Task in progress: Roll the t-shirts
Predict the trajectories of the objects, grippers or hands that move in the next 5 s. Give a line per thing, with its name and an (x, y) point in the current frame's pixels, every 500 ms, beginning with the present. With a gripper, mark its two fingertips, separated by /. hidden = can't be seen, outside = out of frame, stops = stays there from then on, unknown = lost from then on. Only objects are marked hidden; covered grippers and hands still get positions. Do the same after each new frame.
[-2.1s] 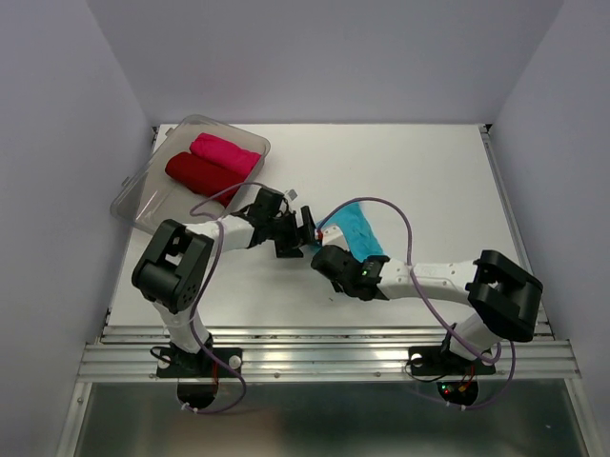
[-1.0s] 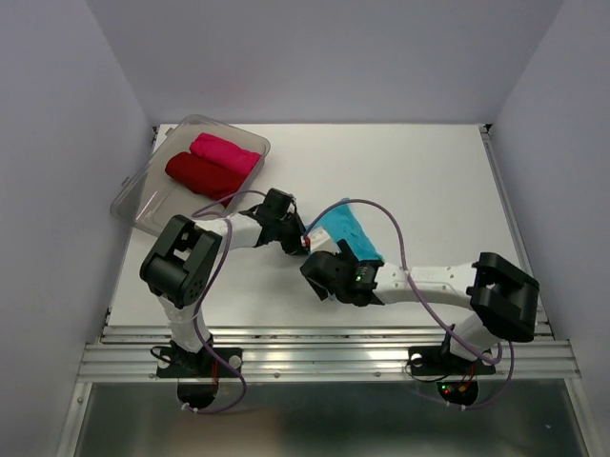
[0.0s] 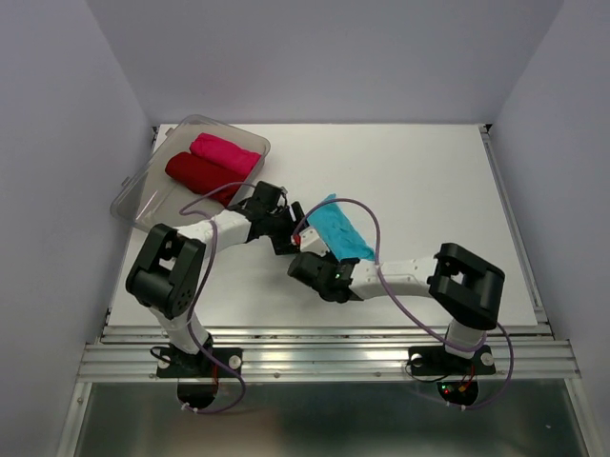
robot's left gripper: (300, 251)/(318, 240) (284, 235)/(303, 225) (285, 230)/(304, 221) (306, 224)/(324, 217) (317, 213)/(333, 207) (324, 213)/(339, 207) (323, 213)/(338, 208) (324, 211)/(340, 206) (335, 207)/(350, 203) (333, 222)/(348, 218) (325, 206)/(341, 203)
robot's right gripper: (328, 269)/(334, 265) (322, 260)/(327, 257) (324, 247)/(328, 248) (333, 248)/(335, 251) (339, 250)/(341, 253) (342, 246)/(350, 261) (365, 240)/(378, 247) (351, 249)/(351, 249) (358, 249)/(358, 249) (361, 260)/(361, 260) (353, 230)/(353, 230)

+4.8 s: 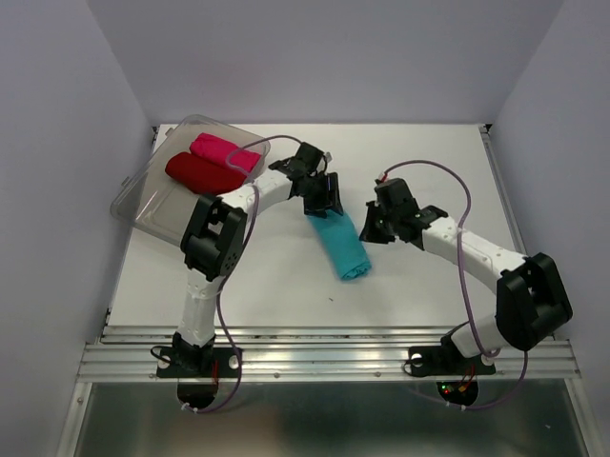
turquoise t-shirt: (339, 241) (338, 240) (338, 239) (338, 238) (340, 231) (346, 226) stops
clear plastic bin: (191, 181) (191, 181) (191, 181) (191, 181) (191, 181) (195, 182) (201, 181) (201, 182) (209, 185) stops
dark red rolled t-shirt: (204, 177) (204, 177) (204, 177) (204, 177) (204, 177) (206, 176) (210, 176) (209, 177) (216, 179) stops
robot's left gripper: (327, 215)/(342, 212) (316, 208)/(333, 205) (296, 190)/(316, 187) (253, 173)/(276, 170) (211, 217)/(238, 212) (238, 212)/(260, 207) (252, 202)/(273, 198) (229, 199)/(254, 193) (260, 215)/(282, 210) (282, 172)/(307, 170) (304, 198)/(327, 196)
robot's right gripper: (360, 238)/(360, 238) (347, 240)/(347, 240) (350, 231)/(354, 231) (323, 274)/(328, 274) (340, 267)/(345, 267) (365, 249)/(371, 249) (370, 244)/(376, 245) (374, 240)/(380, 241) (389, 233)/(399, 235) (388, 235)/(409, 246) (375, 243)/(390, 258)

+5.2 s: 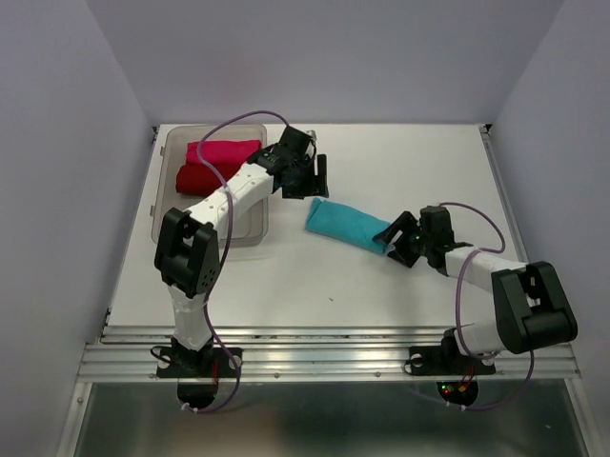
turquoise t-shirt: (348, 227) (347, 225) (347, 223) (349, 222) (353, 222) (356, 224) (358, 225) (358, 226) (358, 224) (349, 191) (268, 178)
robot's left gripper: (305, 197)/(328, 195) (304, 201)/(327, 200) (305, 202)/(328, 200) (310, 209)/(333, 206) (307, 227)/(329, 222) (319, 225)/(337, 219) (329, 223)/(329, 223) (327, 224)/(327, 224) (326, 221)/(326, 221) (317, 187)/(317, 187) (230, 159)/(230, 159)
robot's right gripper: (375, 238)/(388, 252) (373, 228)/(390, 245) (370, 223)/(387, 237) (378, 231)/(379, 231) (386, 231)/(387, 232) (386, 231)/(388, 233) (384, 230)/(399, 239) (383, 231)/(396, 239) (385, 232)/(386, 232) (377, 201)/(379, 202) (299, 178)/(301, 179)

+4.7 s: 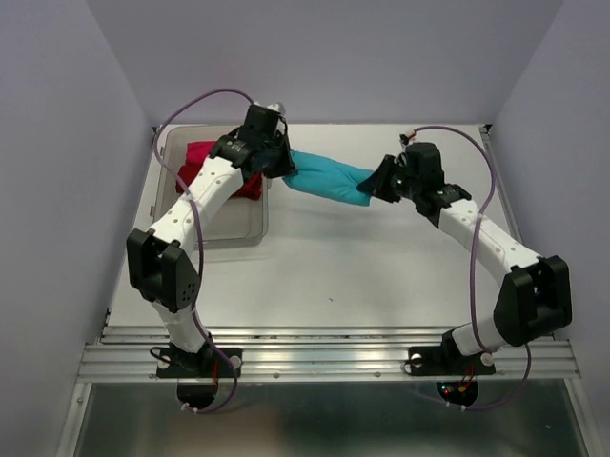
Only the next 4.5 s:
turquoise t-shirt: (330, 177) (236, 178) (216, 195) (215, 206) (216, 212) (220, 214) (228, 213) stops
robot's left gripper: (295, 172)/(295, 172) (201, 172)/(201, 172) (172, 198)/(172, 198) (181, 212)/(181, 212) (184, 221)/(184, 221) (184, 221)/(184, 221) (198, 218)/(198, 218) (175, 216)/(196, 202) (188, 182)/(214, 171) (234, 178)/(262, 173)
robot's right gripper: (358, 188)/(360, 189) (273, 185)/(276, 185) (241, 201)/(244, 200) (243, 205)/(246, 205) (243, 206)/(247, 206) (235, 200)/(256, 197) (240, 194)/(262, 191) (245, 188)/(270, 185) (295, 181)/(326, 179) (365, 227)/(398, 229)

